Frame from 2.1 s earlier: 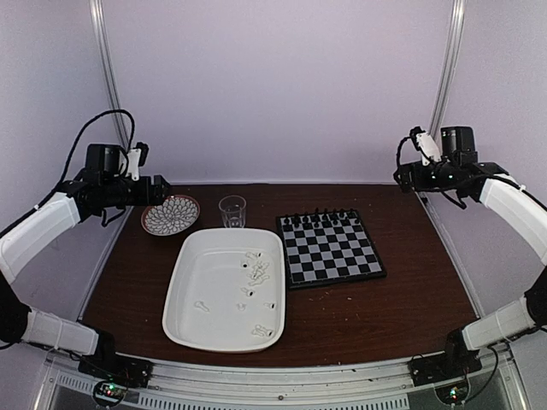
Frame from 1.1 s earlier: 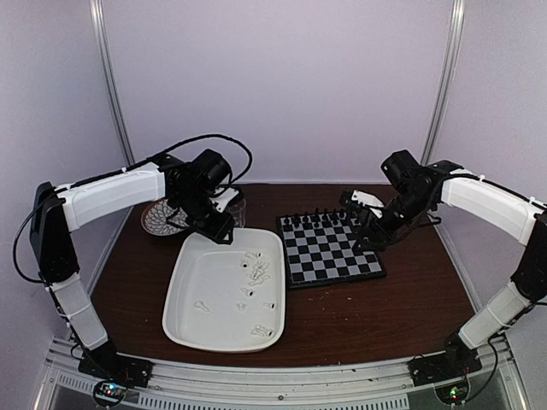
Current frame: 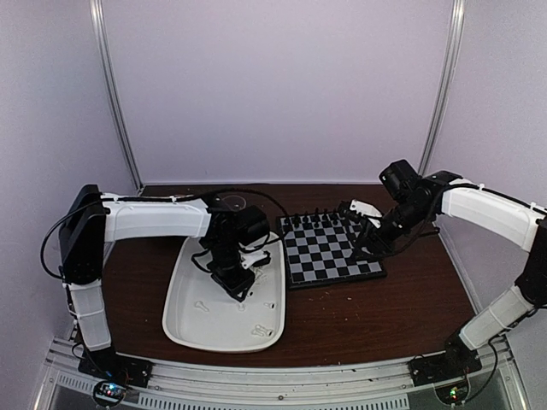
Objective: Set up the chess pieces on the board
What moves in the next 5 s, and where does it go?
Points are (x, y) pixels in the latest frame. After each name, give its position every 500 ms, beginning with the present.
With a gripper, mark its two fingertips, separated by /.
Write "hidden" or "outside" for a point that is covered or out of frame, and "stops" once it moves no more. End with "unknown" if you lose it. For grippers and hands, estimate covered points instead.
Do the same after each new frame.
white pawn: (241, 307) (241, 307) (241, 307) (241, 307) (241, 307) (240, 305) (249, 285) (282, 251) (292, 265) (296, 265) (297, 266)
robot's left gripper: (233, 292)/(242, 300) (238, 298)/(244, 302) (241, 301)/(244, 303) (241, 301)/(245, 304) (240, 302)/(244, 305) (241, 303)/(243, 304) (244, 283)/(245, 284) (289, 244)/(290, 246) (294, 260)/(295, 261) (296, 262)/(297, 263) (297, 264)/(298, 265)
robot's right gripper: (351, 259)/(355, 246) (352, 255)/(357, 242) (353, 256)/(358, 243) (354, 255)/(359, 242) (354, 255)/(358, 242) (355, 254)/(360, 241) (361, 247)/(366, 236) (368, 238)/(375, 228) stops

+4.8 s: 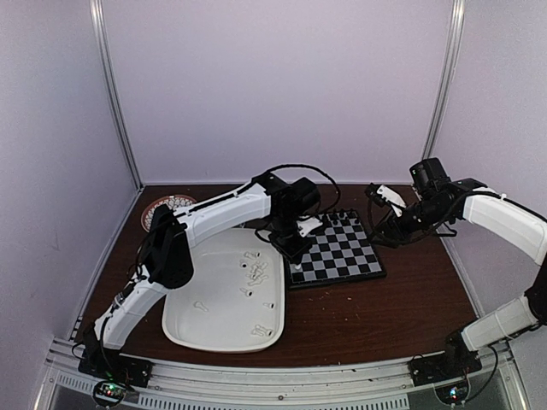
white pawn: (269, 305) (267, 304) (265, 303) (264, 305) (262, 308) (258, 310) (255, 311) (250, 312) (249, 314) (248, 304) (247, 291)
robot's left gripper: (297, 263)/(298, 264) (295, 263)/(298, 266) (294, 256)/(303, 263) (253, 236)/(262, 244) (229, 286)/(240, 294) (241, 294)/(257, 296) (249, 305)/(259, 306) (242, 304)/(256, 306) (243, 316)/(252, 318) (244, 316)/(248, 317) (243, 288)/(247, 290)
robot's right gripper: (368, 240)/(376, 230) (369, 241)/(376, 231) (369, 241)/(376, 230) (369, 243)/(376, 232) (369, 245)/(376, 235) (369, 246)/(375, 235) (368, 246)/(375, 235) (368, 245)/(375, 235) (368, 246)/(375, 235) (368, 246)/(375, 235) (354, 242)/(359, 231)

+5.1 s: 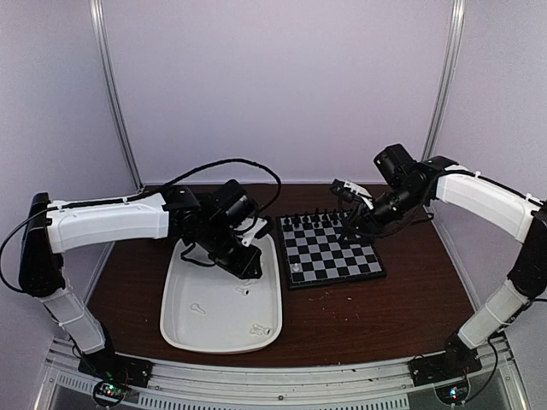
white pawn: (259, 277) (282, 258) (287, 260) (288, 261) (290, 261) (297, 260) (314, 257) (309, 255) (308, 262) stops
robot's left gripper: (255, 274)/(259, 276) (278, 266)/(281, 267) (284, 268)/(287, 269) (285, 268)/(288, 269) (285, 268)/(288, 269) (260, 272)/(271, 277) (250, 273)/(262, 279) stops
robot's right gripper: (339, 243)/(341, 234) (296, 254)/(298, 250) (288, 253)/(290, 252) (286, 258)/(287, 257) (286, 258)/(287, 258) (298, 252)/(298, 252) (313, 251)/(314, 250) (307, 250)/(308, 249) (307, 258)/(308, 257) (305, 262)/(306, 261) (305, 264)/(307, 260)

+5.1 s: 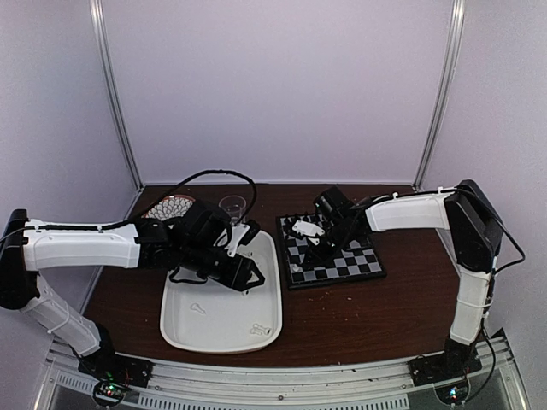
white bishop: (197, 308) (197, 308) (197, 308) (197, 308) hidden hidden hidden hidden (230, 272) (268, 252) (280, 254)
robot's left gripper: (251, 276)/(263, 281) (239, 274)/(251, 278) (204, 283)/(216, 286) (184, 291)/(194, 301) (195, 302)/(202, 315) (195, 307)/(199, 315) (189, 309)/(196, 319) (189, 317)/(193, 322) (215, 280)/(220, 284) (268, 263)/(272, 266) (279, 262)/(283, 264)
robot's right gripper: (305, 264)/(307, 260) (307, 254)/(311, 246) (315, 250)/(319, 243) (313, 253)/(316, 246) (315, 256)/(318, 248) (315, 255)/(318, 248) (315, 256)/(317, 250) (315, 256)/(317, 250) (318, 238)/(320, 232) (301, 242)/(301, 234) (284, 250)/(285, 245)

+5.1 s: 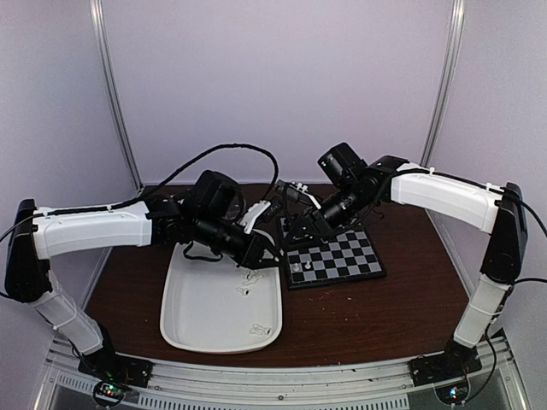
white bishop: (281, 254) (281, 254) (281, 253) (290, 251) (325, 258) (331, 259) (323, 264) (321, 266) (320, 270) stops
robot's left gripper: (280, 261)/(284, 263) (280, 261)/(284, 263) (280, 259)/(283, 262) (274, 259)/(283, 264) (259, 270)/(269, 277) (256, 267)/(266, 274) (245, 262)/(256, 267) (242, 260)/(253, 265) stops
robot's right gripper: (283, 250)/(284, 245) (279, 247)/(280, 245) (279, 249)/(279, 248) (283, 248)/(283, 247) (326, 252)/(326, 250) (328, 256)/(329, 254) (319, 262)/(320, 260) (319, 264)/(319, 262) (318, 268)/(318, 266) stops

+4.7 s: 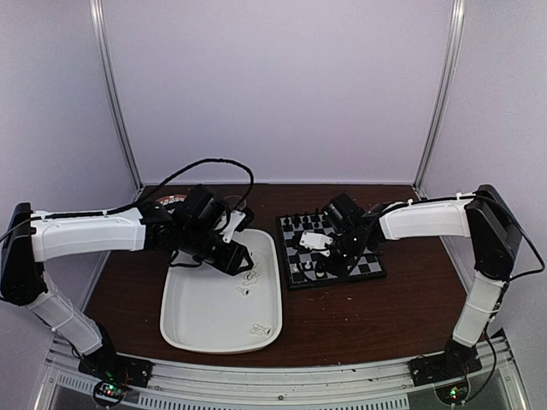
white chess piece: (243, 291) (243, 291) (243, 291) (243, 291) (243, 291) (243, 291) (240, 294) (232, 297) stops
robot's left gripper: (240, 261)/(252, 266) (240, 261)/(252, 266) (239, 263)/(251, 268) (226, 263)/(239, 268) (228, 281)/(241, 283) (233, 288)/(246, 288) (235, 290)/(247, 290) (234, 290)/(247, 290) (230, 290)/(241, 295) (225, 295)/(234, 302) (222, 297)/(230, 305)
robot's right gripper: (316, 270)/(317, 268) (316, 271)/(317, 268) (317, 273)/(319, 266) (326, 242)/(329, 235) (338, 242)/(341, 235) (338, 245)/(341, 238) (337, 245)/(341, 238) (337, 247)/(341, 240) (337, 249)/(340, 242) stops

